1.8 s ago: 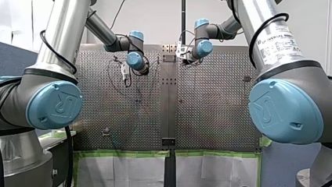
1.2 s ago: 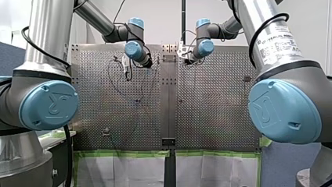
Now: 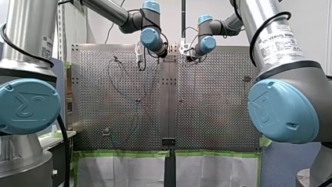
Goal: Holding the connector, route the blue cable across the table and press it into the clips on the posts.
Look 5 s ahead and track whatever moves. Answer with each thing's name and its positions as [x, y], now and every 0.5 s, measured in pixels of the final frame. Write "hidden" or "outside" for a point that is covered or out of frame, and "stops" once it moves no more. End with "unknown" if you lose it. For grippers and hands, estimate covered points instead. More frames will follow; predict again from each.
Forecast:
robot's left gripper: [164, 51] [168, 57] [169, 53] [171, 51] [171, 59] [169, 60] [171, 61] [170, 61] [168, 67] [167, 73] [168, 81]
robot's right gripper: [188, 58] [188, 58] [188, 58] [188, 58] [188, 58] [188, 58] [188, 58] [188, 58] [187, 64] [187, 74] [190, 85]

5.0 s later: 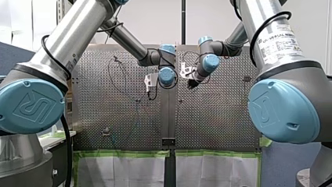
blue cable with connector: [135, 96] [136, 96] [136, 96] [137, 96] [138, 96] [140, 96] [141, 96] stops
robot's left gripper: [168, 81] [169, 88] [169, 108] [169, 108] [170, 108] [169, 101] [168, 99] [169, 102] [174, 97] [182, 98] [188, 96]
robot's right gripper: [190, 85] [192, 95] [193, 96] [195, 100] [198, 99] [203, 99] [207, 97] [208, 96] stops

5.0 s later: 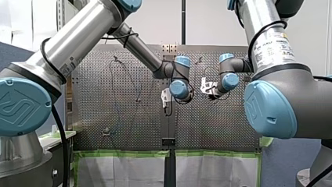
robot's left gripper: [188, 96] [192, 105] [195, 108] [193, 101] [191, 98] [193, 103] [193, 101] [190, 94] [190, 77] [191, 73] [192, 67]
robot's right gripper: [210, 97] [211, 96] [210, 96] [212, 96] [211, 96] [211, 96] [211, 95] [211, 84] [209, 70] [209, 67] [208, 56]

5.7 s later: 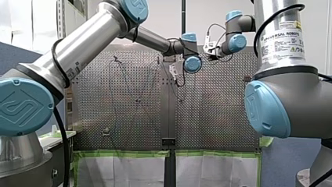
robot's left gripper: [189, 63] [190, 67] [192, 67] [193, 69] [193, 70] [196, 60] [188, 52] [182, 43] [182, 41] [181, 67] [179, 76]

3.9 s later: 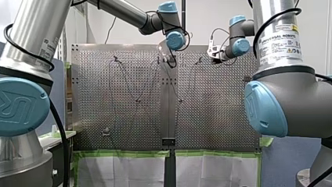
robot's left gripper: [181, 37] [182, 63] [179, 74] [176, 81] [171, 88] [167, 94] [160, 104] [156, 109] stops

